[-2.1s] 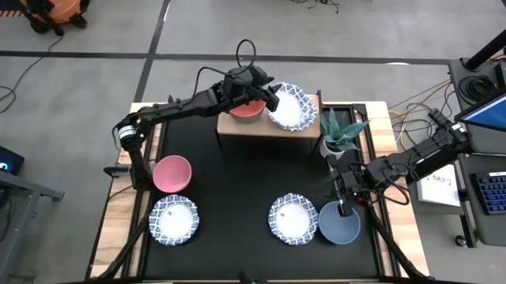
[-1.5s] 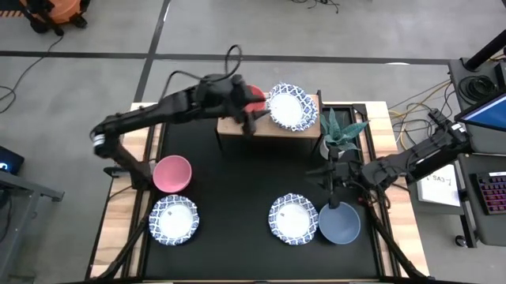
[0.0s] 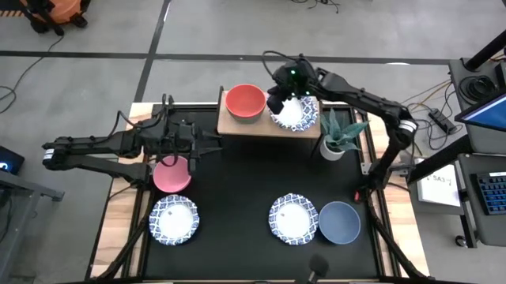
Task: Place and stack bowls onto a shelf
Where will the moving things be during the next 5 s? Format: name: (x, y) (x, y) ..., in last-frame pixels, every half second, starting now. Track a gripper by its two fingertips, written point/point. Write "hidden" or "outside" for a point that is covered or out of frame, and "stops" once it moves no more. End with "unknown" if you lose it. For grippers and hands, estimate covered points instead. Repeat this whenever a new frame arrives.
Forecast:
pink bowl: (172, 174) (172, 174) (172, 174) (172, 174) (172, 174) (176, 170) (186, 165) (219, 153) (240, 115) (243, 90) (241, 85)
left gripper: (222, 136)/(222, 148) (222, 140)/(222, 152) (207, 150)/(204, 163) (194, 160)/(186, 172) (192, 168)/(180, 176) (190, 169)/(182, 174) (193, 167)/(191, 170) (217, 158)/(216, 161) (232, 125)/(232, 128) (240, 98)/(239, 102) (241, 93)/(240, 96)
right gripper: (270, 92)/(276, 88) (272, 98)/(278, 93) (278, 129)/(280, 124) (284, 157)/(284, 154) (288, 164)/(288, 162) (289, 168)/(289, 166) (290, 174)/(290, 172) (291, 182)/(291, 179) stops

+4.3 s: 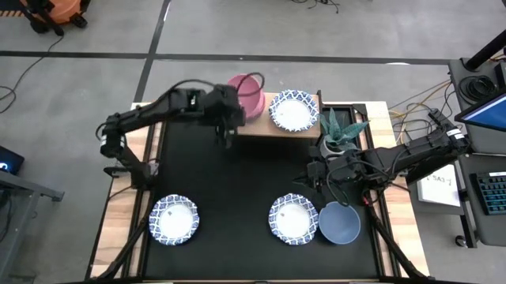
pink bowl: (245, 95) (240, 84) (243, 87) (246, 96) stops
left gripper: (240, 103)/(239, 106) (240, 92)/(240, 95) (243, 94)/(242, 97) (244, 94)/(243, 103) (239, 90)/(244, 105) (231, 113)/(232, 121) (221, 134)/(221, 141) (221, 139)/(221, 146) (221, 144)/(221, 150) stops
right gripper: (293, 182)/(293, 180) (293, 182)/(293, 180) (293, 182)/(293, 180) (293, 182)/(293, 180) (292, 182)/(292, 180) (292, 182)/(292, 180) (289, 185)/(288, 180) (287, 194)/(283, 187) (284, 202)/(279, 194) (283, 206)/(278, 200) (281, 204)/(279, 202)

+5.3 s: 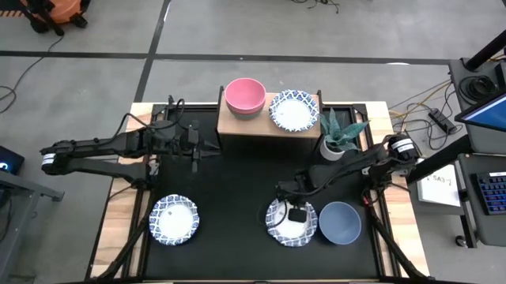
blue patterned paper plate: (291, 221) (293, 168) (296, 114) (296, 109) (296, 104) (295, 105) (294, 107) stops
left gripper: (221, 148)/(221, 153) (221, 148)/(221, 153) (221, 148)/(221, 153) (221, 148)/(221, 153) (221, 148)/(221, 153) (221, 148)/(221, 153) (221, 148)/(221, 153) (219, 155)/(218, 161) (209, 192)/(201, 199) (197, 214)/(186, 220) (194, 217)/(182, 223)
right gripper: (281, 204)/(278, 201) (295, 149)/(293, 146) (309, 94)/(308, 91) (309, 89)/(308, 86) (310, 84)/(308, 81) (309, 85)/(308, 82) (308, 88)/(309, 84) (304, 95)/(309, 88) (298, 116)/(302, 107) (296, 151)/(297, 147) (294, 162)/(294, 158)

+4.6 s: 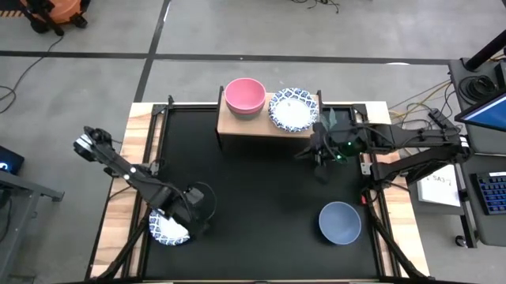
blue patterned paper plate: (174, 220) (174, 220) (173, 219) (184, 219) (209, 205) (244, 166) (278, 128) (293, 103) (296, 97) (294, 101) (293, 106)
left gripper: (195, 217)/(183, 222) (194, 217)/(182, 223) (190, 218)/(185, 222) (192, 220)/(190, 222) (208, 207)/(206, 210) (239, 172)/(238, 175) (269, 136)/(269, 140) (282, 113)/(283, 116) (287, 106)/(288, 109) (288, 108)/(291, 111) (289, 111)/(293, 113)
right gripper: (295, 158)/(296, 154) (293, 163)/(294, 159) (292, 173)/(293, 170) (292, 179)/(293, 176) (297, 184)/(296, 181) (308, 193)/(306, 189) (320, 201)/(315, 196) stops

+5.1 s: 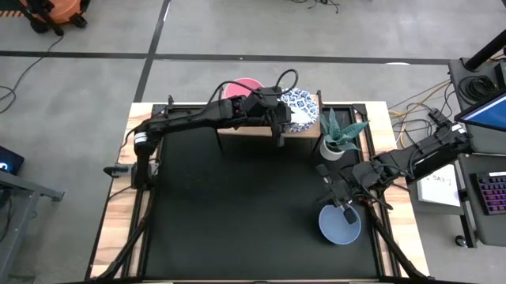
blue bowl: (339, 222) (339, 222) (339, 222) (339, 222) (339, 222) (339, 222) (339, 222) (335, 226) (310, 225) (274, 184) (261, 107)
left gripper: (289, 111)/(293, 114) (287, 106)/(289, 119) (286, 107)/(290, 120) (272, 126)/(274, 138) (249, 156)/(248, 167) (230, 165)/(229, 175) (228, 164)/(228, 174) (228, 165)/(228, 174) (227, 164)/(227, 174) (221, 168)/(221, 178) (211, 169)/(210, 179)
right gripper: (322, 203)/(317, 198) (322, 203)/(317, 198) (322, 203)/(317, 198) (322, 203)/(316, 198) (322, 204)/(315, 197) (325, 208)/(315, 201) (327, 212)/(319, 206) (322, 214)/(318, 211) (303, 208)/(300, 205) (282, 164)/(281, 161) (279, 97)/(279, 94)

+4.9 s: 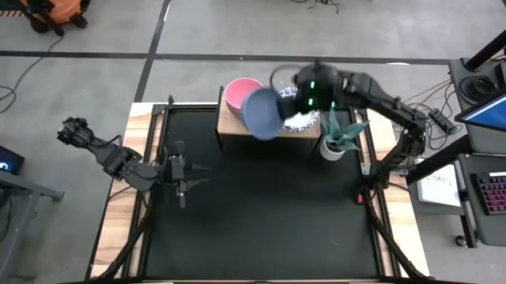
blue bowl: (263, 114) (256, 81) (251, 84) (247, 87) (247, 88) (247, 85) (247, 86) (247, 87) stops
left gripper: (211, 169)/(210, 179) (211, 170)/(210, 179) (211, 170)/(210, 179) (211, 170)/(210, 179) (210, 167)/(210, 177) (210, 166)/(210, 176) (209, 165)/(209, 174) (208, 163)/(208, 172) stops
right gripper: (280, 103)/(281, 99) (274, 76)/(274, 73) (269, 78)/(270, 75) (265, 80)/(267, 77) (264, 79)/(266, 75) (263, 77)/(266, 74) (261, 75)/(265, 72) (255, 74)/(262, 70) (241, 78)/(246, 70) (236, 74)/(237, 65) (221, 87)/(217, 73)

